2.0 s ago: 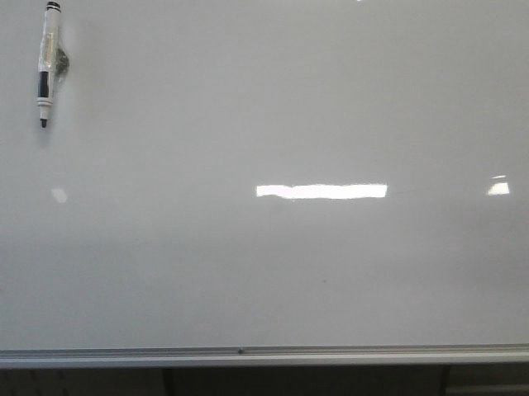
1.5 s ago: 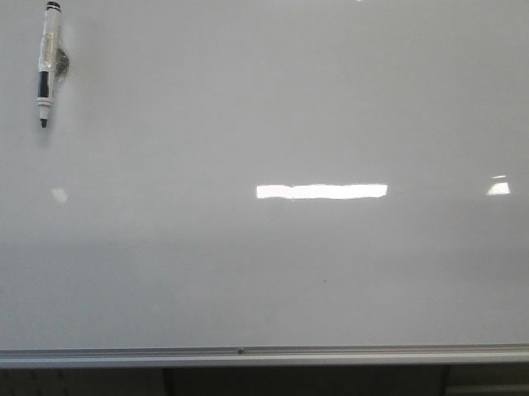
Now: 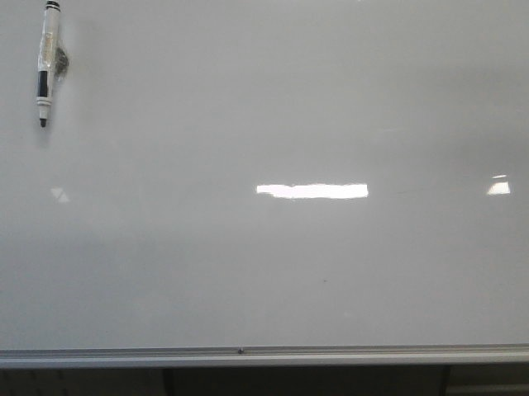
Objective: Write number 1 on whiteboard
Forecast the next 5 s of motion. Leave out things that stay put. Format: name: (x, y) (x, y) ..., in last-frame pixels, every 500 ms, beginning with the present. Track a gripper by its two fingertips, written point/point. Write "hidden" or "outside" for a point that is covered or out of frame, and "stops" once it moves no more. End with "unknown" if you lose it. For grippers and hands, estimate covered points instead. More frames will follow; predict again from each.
black-tipped whiteboard marker with taped magnet: (49, 63) (49, 63) (49, 63) (49, 63) (48, 62) (49, 61) (53, 60) (22, 18) (113, 42) (161, 44) (166, 43)
robot's left gripper: outside outside outside outside/(9, 76) (13, 88)/(60, 87) (30, 89)/(52, 88) (49, 91)/(60, 92) outside/(1, 60) (72, 86)/(71, 91) (123, 95)/(120, 101) (128, 91)/(125, 97)

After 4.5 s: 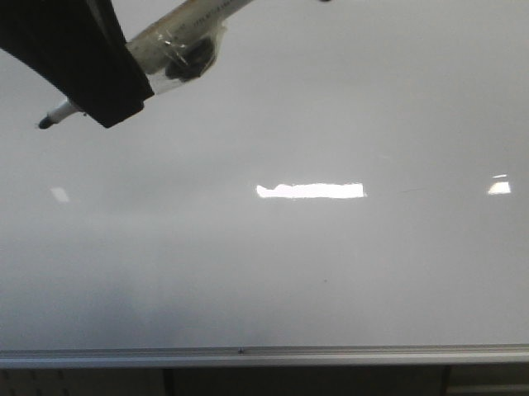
black-tipped whiteboard marker with taped magnet: (162, 45) (166, 43) (168, 43) (206, 38) (318, 26) hidden hidden hidden (526, 13) (523, 60) (520, 135)
robot's left gripper: (123, 95)/(120, 101) (128, 91)/(125, 97) (126, 91)/(123, 98) (142, 63)/(136, 88) outside outside outside outside outside stops

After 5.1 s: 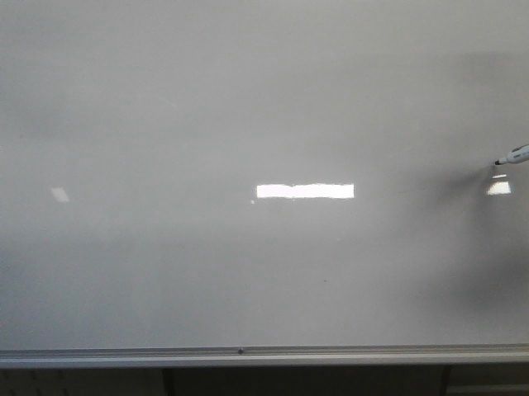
black-tipped whiteboard marker with taped magnet: (520, 154) (522, 83) (523, 14) (521, 26) (520, 46) (517, 80) (485, 42) (438, 48) (436, 48) (230, 27) (39, 30)
robot's left gripper: outside outside outside outside outside outside outside outside/(353, 2) (361, 68)/(368, 78) (203, 49)/(209, 52) outside

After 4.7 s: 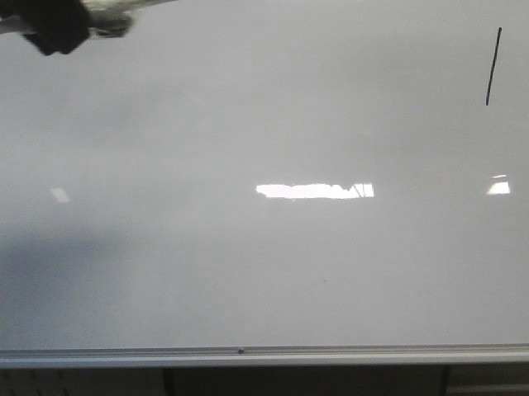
black-tipped whiteboard marker with taped magnet: (87, 12) (6, 42) (18, 104) hidden hidden hidden hidden hidden hidden hidden hidden
robot's left gripper: (59, 31)/(67, 34) outside (6, 99)/(34, 98) outside/(2, 57) outside stops

